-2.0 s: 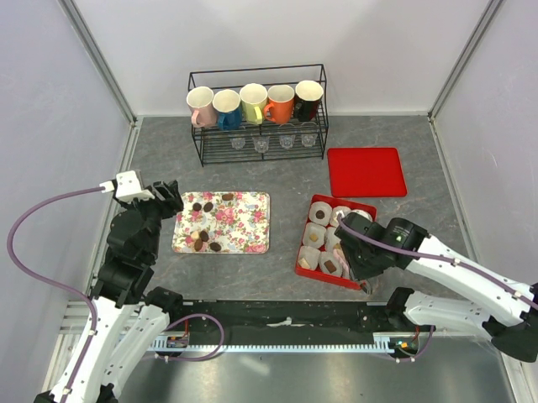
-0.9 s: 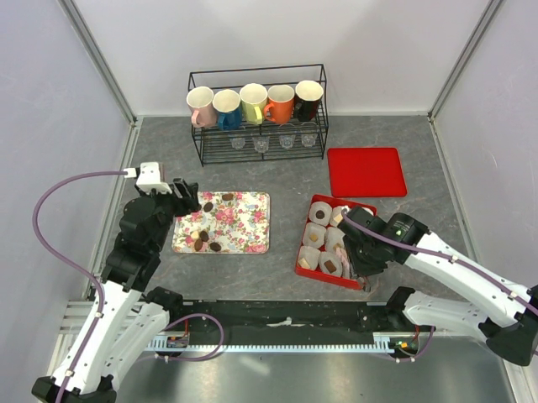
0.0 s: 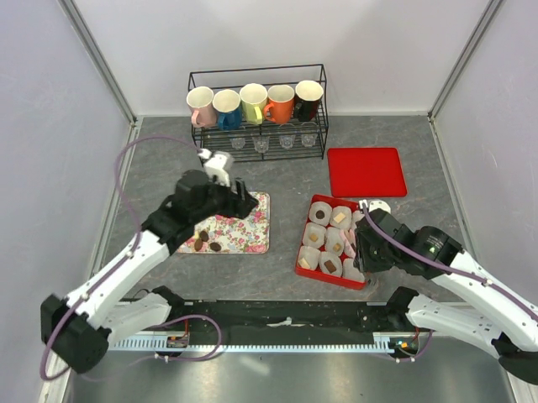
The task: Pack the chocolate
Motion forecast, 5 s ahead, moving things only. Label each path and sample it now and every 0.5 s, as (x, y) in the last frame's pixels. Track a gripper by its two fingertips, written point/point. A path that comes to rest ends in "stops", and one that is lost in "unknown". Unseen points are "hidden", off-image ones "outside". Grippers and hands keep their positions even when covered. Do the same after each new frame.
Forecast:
red chocolate box: (335, 242) (335, 242) (333, 240) (323, 232) (316, 226) stops
pink-tipped metal tongs: (359, 256) (359, 255) (358, 256) (353, 260) (351, 265) (349, 268) (348, 267) (349, 264) (349, 263) (350, 256) (366, 236)
robot's left gripper: (239, 197)/(257, 202) (288, 205)/(308, 213) (294, 204)/(311, 211) (279, 191)/(295, 196) (274, 183)/(293, 187) (241, 156)/(264, 158) (193, 160)/(218, 161) (179, 166)/(204, 166) (178, 166)/(204, 166) (176, 166)/(202, 166) (172, 174)/(197, 174)
robot's right gripper: (355, 264)/(363, 263) (355, 263)/(363, 262) (355, 263)/(363, 262) (352, 268)/(359, 267) (349, 272)/(356, 270) (348, 276)/(355, 273) (347, 274)/(355, 271) (348, 273)/(356, 271) (347, 272)/(356, 269) (346, 264)/(353, 261) (367, 239)/(374, 239)

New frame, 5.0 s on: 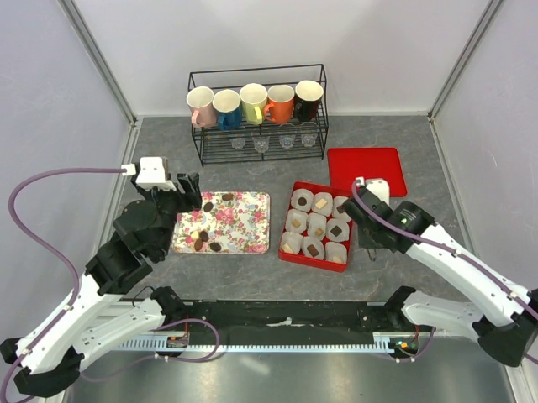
flat red lid: (367, 172) (367, 172) (367, 172) (367, 172) (367, 172) (367, 172) (367, 171) (382, 170) (384, 174) stops
pink-tipped metal tongs: (366, 236) (384, 236) stops
robot's left gripper: (172, 173)/(197, 173) (170, 180)/(194, 179) (169, 182)/(193, 181) (171, 183)/(194, 182) (175, 184)/(198, 184) (182, 186)/(204, 186) (185, 186)/(206, 187) stops
robot's right gripper: (365, 240)/(371, 239) (382, 240)/(387, 242) (376, 242)/(391, 248) (374, 227)/(396, 236) (389, 186)/(408, 194) (397, 179)/(411, 182) (398, 173)/(404, 173) (417, 181)/(417, 181) (421, 194)/(424, 195) (420, 196)/(420, 196) (425, 189)/(425, 189)

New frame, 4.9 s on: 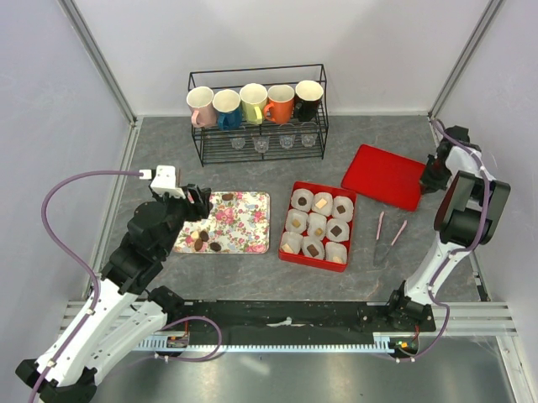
flat red lid: (384, 177) (390, 168) (385, 163) (374, 163) (358, 168) (341, 181) (328, 200) (319, 205) (317, 207) (314, 198) (304, 190)
robot's left gripper: (188, 186)/(209, 188) (188, 186)/(209, 188) (188, 187)/(209, 188) (197, 188)/(218, 190) (242, 188)/(260, 188) (264, 189)/(281, 186) (272, 202)/(289, 197) (275, 213)/(290, 208) (280, 216)/(287, 213) (280, 201)/(285, 198) (280, 197)/(281, 196)
robot's right gripper: (423, 192)/(423, 192) (427, 183)/(427, 183) (423, 176)/(423, 176) (408, 179)/(408, 179) (387, 188)/(387, 188) (379, 198)/(379, 198) (370, 205)/(370, 205) (362, 205)/(362, 205) (358, 205)/(358, 205) (355, 204)/(355, 204) (352, 195)/(352, 195)

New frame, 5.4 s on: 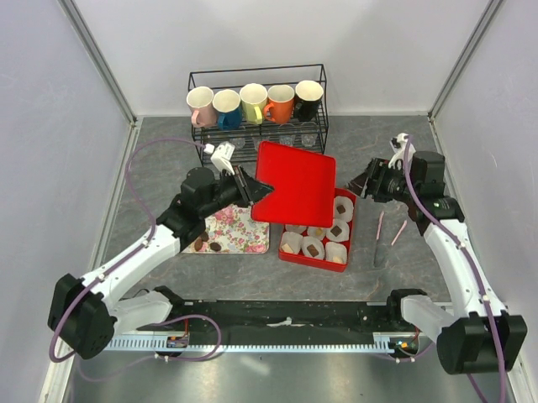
flat red lid: (294, 184) (298, 172) (305, 170) (313, 181) (316, 190) (318, 195) (318, 193) (319, 190) (315, 201) (313, 212) (317, 214)
robot's left gripper: (271, 187)/(272, 187) (266, 168)/(268, 169) (292, 182)/(294, 185) (304, 191)/(306, 193) (310, 200)/(311, 202) (313, 211)/(314, 214) (299, 218)/(306, 233) (269, 233)/(284, 250) (234, 226)/(255, 233) (245, 229)/(265, 231) (273, 223)/(291, 224)
robot's right gripper: (345, 185)/(360, 187) (359, 165)/(379, 170) (357, 153)/(371, 168) (349, 158)/(361, 174) (343, 174)/(351, 184) (341, 181)/(343, 184) (341, 180)/(342, 182) (341, 174)/(341, 176) (327, 183)/(328, 185) (334, 201)/(335, 203) (339, 209)/(341, 210)

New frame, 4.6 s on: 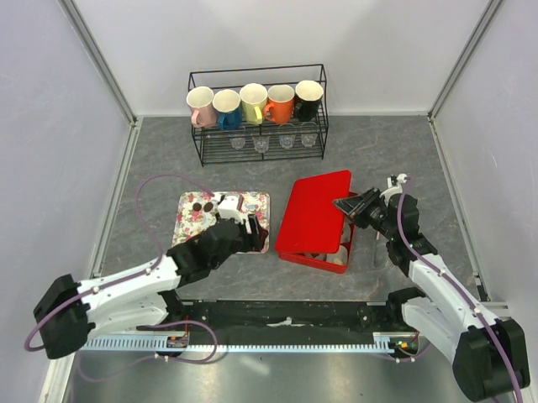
red chocolate box: (317, 227) (319, 227) (322, 228) (337, 228) (358, 231) (361, 233) stops
flat red lid: (314, 212) (317, 214) (319, 215) (324, 215) (332, 217) (336, 217) (336, 208) (328, 195) (323, 190) stops
pink-tipped metal tongs: (387, 238) (387, 238) (387, 238) (389, 239) (402, 241) stops
robot's left gripper: (247, 229)/(266, 231) (275, 222)/(293, 224) (280, 221)/(298, 223) (285, 224)/(303, 225) (288, 222)/(306, 224) (290, 219)/(308, 221) (274, 210)/(292, 208) (275, 207)/(287, 202) (287, 203)/(292, 200) (293, 208)/(296, 202) (296, 207)/(297, 204)
robot's right gripper: (334, 202)/(335, 203) (340, 208)/(341, 210) (344, 207)/(346, 208) (346, 206)/(349, 208) (352, 208)/(354, 210) (357, 207)/(360, 209) (354, 200)/(356, 202) (349, 183)/(350, 184) (345, 179)/(345, 179) (344, 176)/(344, 176) (341, 180)/(342, 181)

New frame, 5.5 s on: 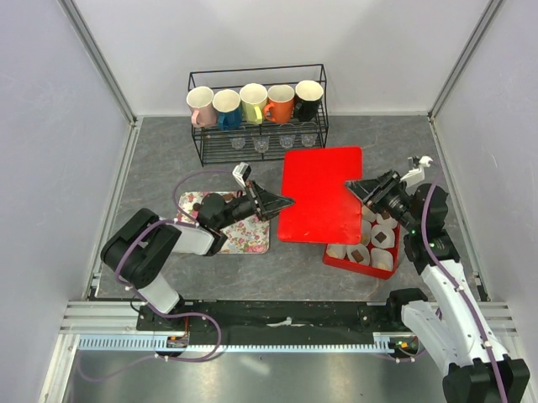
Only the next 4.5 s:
red chocolate box: (362, 233) (362, 233) (362, 233) (351, 229) (334, 222) (322, 217) stops
flat red lid: (320, 196) (320, 205) (316, 207) (310, 205) (305, 204) (303, 202) (316, 205) (324, 207) stops
robot's left gripper: (295, 202)/(295, 201) (295, 207)/(295, 207) (291, 210)/(291, 210) (284, 210)/(285, 210) (278, 209)/(278, 209) (279, 204)/(279, 203) (294, 205)/(294, 205) (304, 205)/(304, 204) stops
robot's right gripper: (345, 183)/(348, 186) (356, 182)/(378, 193) (384, 209)/(408, 226) (373, 220)/(394, 236) (341, 209)/(360, 222) (356, 196)/(375, 211) (359, 200)/(375, 216) (357, 199)/(371, 216) (354, 203)/(368, 220) (351, 208)/(365, 224)

